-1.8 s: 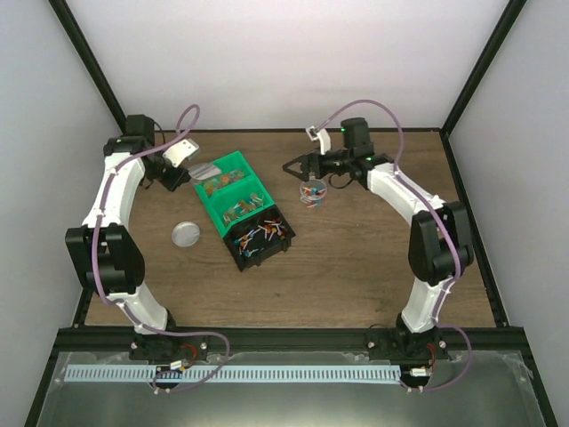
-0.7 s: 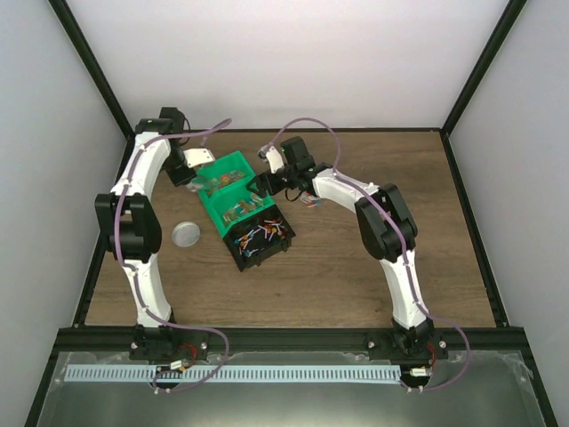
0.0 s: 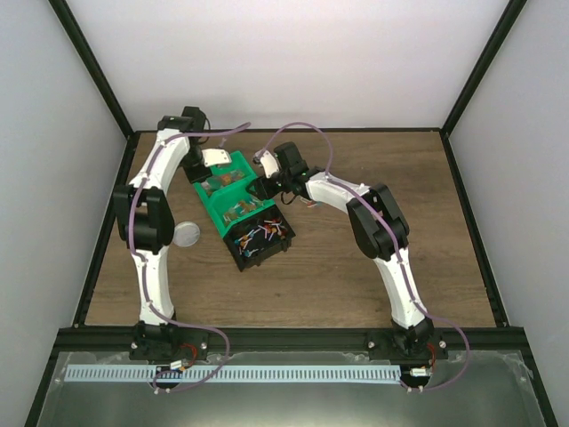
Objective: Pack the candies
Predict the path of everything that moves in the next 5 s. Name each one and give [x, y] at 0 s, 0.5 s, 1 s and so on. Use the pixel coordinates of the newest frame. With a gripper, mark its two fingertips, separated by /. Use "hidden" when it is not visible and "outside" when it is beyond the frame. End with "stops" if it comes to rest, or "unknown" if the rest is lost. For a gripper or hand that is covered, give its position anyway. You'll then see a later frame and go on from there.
metal scoop: [207, 183] [211, 183] [215, 183] [220, 185] [225, 187] [226, 190] [224, 193] [220, 194] [216, 190] [215, 182] [256, 182]
green and black candy bins: [244, 211] [246, 210] [247, 211] [246, 216] [247, 218] [249, 221] stops
robot's left gripper: [200, 179]/[201, 181] [206, 181]/[207, 182] [205, 183]/[206, 185] [209, 187]/[210, 189] [221, 190]/[222, 192] [217, 196]/[218, 198] [212, 197]/[213, 199] [206, 200]/[207, 201] [196, 199]/[197, 200] [200, 189]/[201, 190] [241, 187]/[242, 189]
robot's right gripper: [246, 190]/[257, 183] [250, 188]/[261, 181] [248, 191]/[258, 183] [246, 194]/[256, 186] [248, 197]/[257, 190] [247, 198]/[258, 190] [245, 199]/[261, 187] [243, 186]/[261, 170] [252, 175]/[270, 161] [275, 167]/[293, 156] [301, 170]/[320, 165]

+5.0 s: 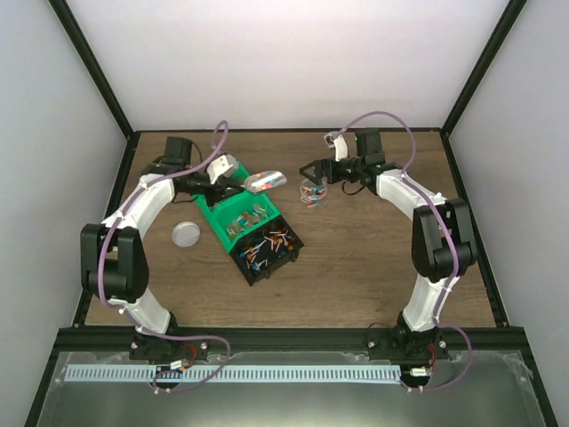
metal scoop: [259, 182] [277, 183] [284, 184] [289, 184] [290, 182] [290, 181] [291, 181] [254, 167] [210, 171] [201, 190] [206, 194]
robot's left gripper: [242, 187]/[242, 189] [262, 186]/[262, 188] [272, 186]/[273, 188] [275, 184]/[276, 186] [277, 183]/[278, 185] [276, 180]/[276, 181] [278, 180]/[278, 182] [246, 163]/[247, 165] [191, 182]/[193, 184] [186, 195]/[188, 196] [196, 200]/[197, 202]
robot's right gripper: [301, 171]/[320, 166] [311, 166]/[330, 163] [312, 165]/[331, 163] [315, 164]/[333, 162] [315, 164]/[334, 162] [315, 164]/[334, 162] [316, 164]/[335, 162] [316, 165]/[333, 163] [302, 172]/[318, 167] [293, 178]/[310, 171] [292, 179]/[308, 171]

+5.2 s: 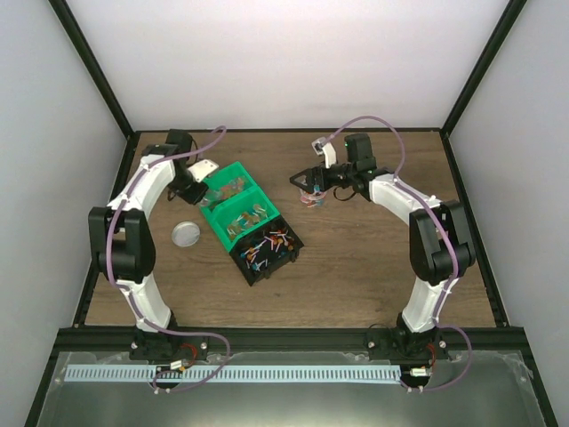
metal scoop: [208, 195] [217, 191] [221, 189] [222, 189] [225, 188] [228, 188] [229, 189] [231, 190] [229, 192] [224, 194] [222, 190]
robot's left gripper: [197, 198]/[199, 199] [205, 194]/[207, 195] [210, 191]/[211, 193] [211, 192]/[213, 193] [214, 191]/[216, 192] [221, 192]/[222, 193] [216, 197]/[217, 198] [220, 197]/[221, 198] [220, 198]/[221, 199] [214, 202]/[216, 203] [208, 199]/[209, 200]
robot's right gripper: [290, 180]/[306, 172] [281, 189]/[296, 180] [259, 183]/[276, 171] [251, 199]/[267, 186] [253, 204]/[263, 196] [256, 203]/[264, 196] [256, 203]/[263, 196] [256, 204]/[263, 196] [256, 205]/[263, 197] [255, 205]/[264, 196] [256, 202]/[266, 192]

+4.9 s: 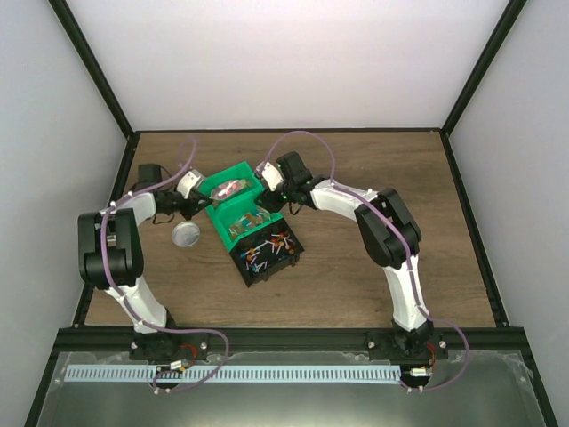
metal scoop: [223, 191] [220, 188] [217, 182] [247, 178] [271, 181] [283, 186] [286, 186] [288, 185] [290, 184] stops
robot's left gripper: [210, 199]/[211, 200] [206, 198]/[207, 199] [203, 192]/[204, 194] [224, 185]/[225, 187] [258, 188]/[258, 189] [268, 188]/[269, 189] [272, 189]/[273, 191] [274, 187]/[275, 189] [276, 184]/[277, 186] stops
robot's right gripper: [256, 202]/[266, 192] [254, 202]/[267, 190] [251, 196]/[270, 178] [282, 163]/[303, 149] [318, 162]/[338, 159] [318, 162]/[338, 160] [319, 161]/[339, 159] [321, 161]/[342, 159] stops

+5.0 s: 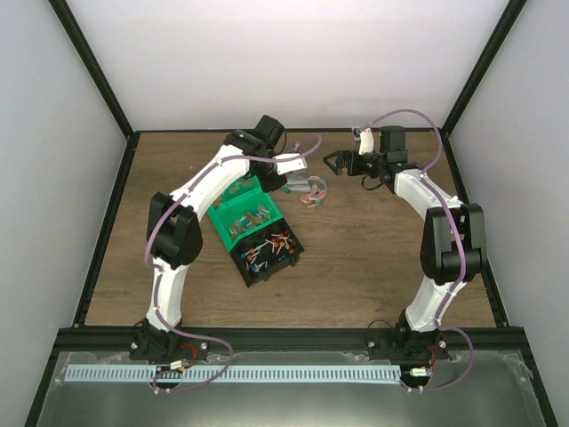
metal scoop: [294, 183] [294, 180] [261, 160] [212, 177] [180, 192] [169, 201] stops
robot's left gripper: [279, 182]/[280, 184] [280, 181]/[281, 183] [249, 162]/[251, 163] [192, 189]/[194, 191] [167, 201]/[169, 202] [159, 213]/[162, 214] [149, 219]/[161, 223] [152, 215]/[167, 223] [185, 231]/[194, 242] [186, 239]/[192, 246] [192, 243]/[192, 244]
robot's right gripper: [325, 159]/[346, 158] [325, 159]/[346, 158] [323, 163]/[342, 160] [321, 167]/[338, 161] [301, 198]/[317, 185] [294, 208]/[310, 194] [294, 207]/[310, 194] [294, 207]/[311, 193] [295, 212]/[310, 196] [307, 239]/[314, 218] [308, 296]/[305, 268]

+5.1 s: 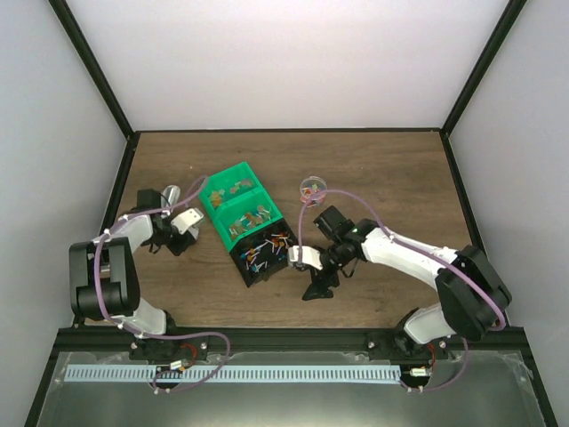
green and black candy bins: [251, 223] [243, 214] [222, 191] stops
round silver lid: [186, 233] [195, 205] [200, 200] [201, 200] [201, 200] [201, 199] [201, 199] [210, 201] [247, 200] [286, 226] [295, 250]
clear candy jar: [313, 192] [313, 192] [313, 192] [313, 192] [313, 192] [312, 194] [304, 228] [299, 261] [298, 269] stops
robot's left gripper: [194, 240]/[195, 241] [203, 212]/[203, 212] [206, 210]/[207, 211] [207, 209]/[208, 210] [207, 208]/[208, 209] [207, 208]/[207, 209] [207, 208]/[207, 208] [213, 212]/[213, 212] [248, 211]/[249, 212] [284, 241]/[284, 241] [287, 256]/[287, 257]
robot's right gripper: [304, 299]/[300, 270] [282, 294]/[282, 266] [252, 255]/[257, 227] [286, 174]/[298, 153] [317, 160]/[329, 162] [308, 173]/[316, 178] [297, 206]/[303, 211] [288, 248]/[294, 254] [295, 222]/[299, 205] [308, 231]/[308, 198] [313, 252]/[305, 219]

